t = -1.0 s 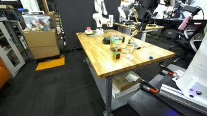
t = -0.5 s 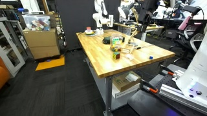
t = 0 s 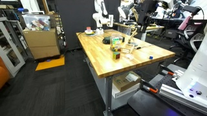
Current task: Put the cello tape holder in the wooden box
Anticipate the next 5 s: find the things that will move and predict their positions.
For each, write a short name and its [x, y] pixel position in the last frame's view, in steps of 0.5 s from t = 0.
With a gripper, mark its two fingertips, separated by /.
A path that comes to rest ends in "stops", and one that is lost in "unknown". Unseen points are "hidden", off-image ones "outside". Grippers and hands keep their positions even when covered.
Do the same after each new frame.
gripper: [142, 33]/[138, 33] [142, 41]/[136, 42] [141, 41]/[135, 42] [141, 41]/[135, 42] [139, 45]/[132, 47] [137, 46]/[131, 48] [138, 48]/[131, 50] [136, 51]/[129, 53] [136, 53]/[129, 55] stops

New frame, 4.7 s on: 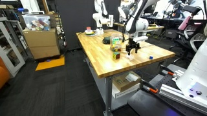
clear white tape holder: [129, 57] [129, 57] [129, 57] [129, 57] [130, 57] [130, 56] [128, 48] [125, 39] [128, 35] [129, 40] [129, 45]
gripper: [136, 53]/[129, 55] [135, 53]/[129, 55] [136, 54]/[129, 56] [137, 55]/[130, 57] [136, 56]/[130, 57] [134, 56]/[131, 57] [131, 54]/[128, 54] [128, 39]/[126, 39] [132, 37]/[129, 36] [132, 41]/[129, 40] [131, 44]/[128, 44]

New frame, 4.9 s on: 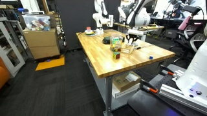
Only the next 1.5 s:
clear white tape holder: [129, 44] [129, 46] [128, 47] [128, 49]
gripper: [132, 44]/[129, 43] [131, 44]/[126, 43] [132, 43]/[124, 42] [131, 43]/[124, 41]

